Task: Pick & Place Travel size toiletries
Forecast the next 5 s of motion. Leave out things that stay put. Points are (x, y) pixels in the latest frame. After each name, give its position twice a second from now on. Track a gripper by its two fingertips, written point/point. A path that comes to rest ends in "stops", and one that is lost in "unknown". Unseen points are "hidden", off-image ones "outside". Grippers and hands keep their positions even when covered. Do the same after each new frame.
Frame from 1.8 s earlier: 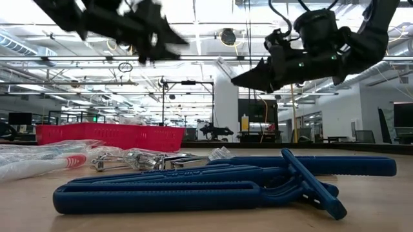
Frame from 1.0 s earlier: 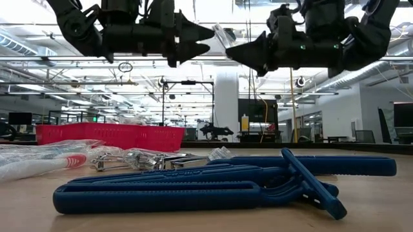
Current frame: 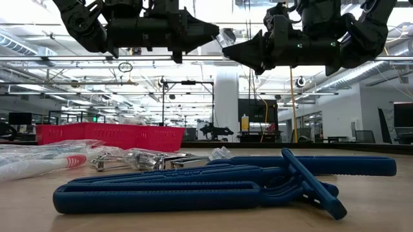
plastic-wrapped nail clipper: (224, 39) (224, 39) (224, 39) (191, 52) (149, 69) (93, 90) (66, 107) hidden hidden hidden hidden
robot's left gripper: (217, 35)/(218, 31) (218, 34)/(219, 28) (221, 41)/(225, 27) (222, 38)/(223, 36) (153, 64)/(154, 63) (83, 88)/(85, 88) (73, 104)/(75, 106) (67, 107)/(76, 112) (91, 78)/(105, 80) (139, 45)/(145, 38) (145, 47)/(148, 38)
robot's right gripper: (223, 51)/(223, 52) (223, 51)/(223, 52) (223, 51)/(223, 52) (223, 54)/(223, 55) (225, 72)/(227, 79) (225, 74)/(228, 80) (225, 75)/(228, 81) (225, 75)/(228, 81) (224, 73)/(224, 80) (184, 109)/(181, 112) (176, 163)/(173, 161)

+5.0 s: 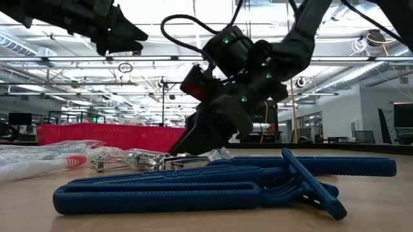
plastic-wrapped nail clipper: (151, 155) (152, 154) (178, 122) (208, 66) (217, 42) (218, 39) (219, 37) (183, 55) (106, 90) hidden hidden
robot's left gripper: (145, 47)/(148, 38) (145, 49)/(148, 40) (145, 49)/(148, 40) (158, 52)/(162, 43) (192, 50)/(196, 40) (223, 46)/(229, 36) (227, 38)/(228, 35) (190, 48)/(191, 48) (106, 85)/(107, 85) (74, 113)/(79, 114) (73, 114)/(85, 115)
robot's right gripper: (176, 163)/(173, 161) (184, 173)/(182, 172) (198, 132)/(197, 133) (225, 58)/(225, 59) (226, 51)/(226, 52) (226, 46)/(226, 47) (226, 48)/(226, 49) (227, 58)/(226, 63) (227, 60)/(226, 66) stops

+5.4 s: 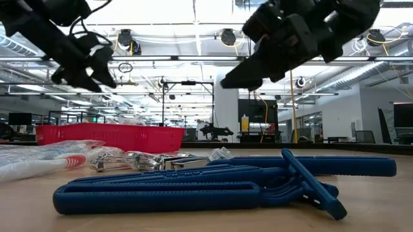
silver nail clipper: (177, 158) (177, 158) (177, 157) (177, 157) (197, 155) (201, 156) (203, 156) (209, 156) (211, 151) (214, 119) (207, 55)
silver nail clipper: (185, 162) (185, 163) (183, 163) (184, 161) (202, 159) (210, 159) stops
silver nail clipper: (114, 162) (114, 162) (111, 162) (99, 161) stops
silver nail clipper: (142, 159) (142, 159) (140, 159) (133, 159) stops
robot's left gripper: (104, 91)/(117, 87) (108, 88)/(122, 81) (110, 87)/(123, 79) (110, 87)/(122, 79) (110, 87)/(122, 79) (110, 87)/(122, 80) (110, 87)/(122, 80) (110, 87)/(122, 80) (110, 87)/(122, 81) (118, 81)/(129, 74) (167, 58)/(168, 48)
robot's right gripper: (227, 79)/(221, 85) (199, 118)/(191, 123) (211, 166)/(207, 163) (212, 159)/(211, 158) (232, 167)/(228, 164) (260, 165)/(250, 165) (220, 144)/(216, 145) (239, 166)/(234, 163) (243, 168)/(241, 167) (214, 110)/(214, 110) (204, 59)/(204, 60)

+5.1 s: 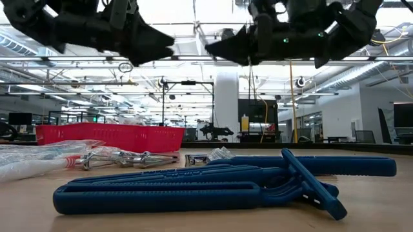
silver nail clipper: (205, 42) (207, 35) (208, 35) (202, 39) (176, 59) (84, 86) (72, 102) hidden hidden hidden hidden
robot's left gripper: (175, 51)/(175, 41) (207, 38)/(209, 25) (212, 24)/(212, 13) (212, 25)/(212, 24) (181, 53)/(182, 53) (93, 85)/(95, 85) (78, 96)/(85, 98) (77, 95)/(89, 98) (97, 89)/(108, 89) (118, 81)/(128, 77) (120, 79)/(130, 76)
robot's right gripper: (206, 49)/(207, 49) (208, 41)/(208, 42) (208, 43)/(208, 44) (208, 45)/(208, 46) (215, 59)/(218, 64) (220, 54)/(222, 60) (220, 53)/(222, 60) (220, 50)/(222, 59) (242, 90)/(232, 103) (250, 172)/(238, 167) (252, 178)/(250, 178)

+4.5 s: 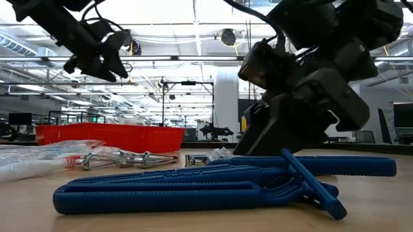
silver nail clipper: (209, 160) (211, 160) (213, 106) (203, 48) (212, 31) (212, 25) (213, 26) (191, 44) (154, 72) (99, 95) (71, 106)
robot's left gripper: (118, 81)/(128, 77) (120, 79)/(130, 76) (127, 74)/(136, 69) (162, 69)/(167, 63) (201, 18)/(198, 6) (216, 27)/(216, 16) (220, 25)/(220, 15) (220, 28)/(220, 27) (180, 63)/(181, 62) (104, 91)/(106, 91) (78, 105)/(84, 106)
robot's right gripper: (250, 172)/(238, 167) (252, 178)/(250, 178) (227, 95)/(227, 95) (213, 57)/(213, 58) (221, 36)/(220, 37) (221, 35)/(220, 36) (220, 40)/(220, 41) (220, 43)/(220, 44) (221, 61)/(221, 68) stops

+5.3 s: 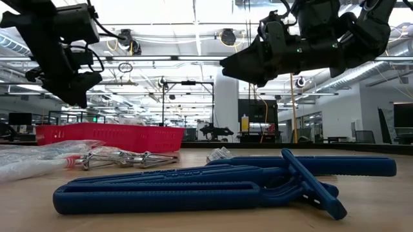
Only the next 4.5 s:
silver nail clipper: (158, 159) (158, 159) (168, 160) (184, 160) (181, 160) (178, 159) (177, 148) (189, 94) (208, 43) (208, 41)
robot's left gripper: (76, 106)/(86, 108) (87, 103)/(98, 104) (94, 101)/(105, 101) (94, 101)/(105, 101) (94, 101)/(105, 101) (96, 101)/(106, 100) (96, 101)/(106, 100) (131, 81)/(138, 78) (159, 57)/(158, 50) (200, 52)/(201, 46)
robot's right gripper: (220, 65)/(222, 72) (199, 85)/(196, 93) (174, 158)/(168, 158) (215, 172)/(204, 171) (217, 164)/(205, 163) (217, 173)/(211, 170) (216, 167)/(215, 167) (202, 94)/(202, 94) (217, 57)/(217, 57) (217, 56)/(217, 57)

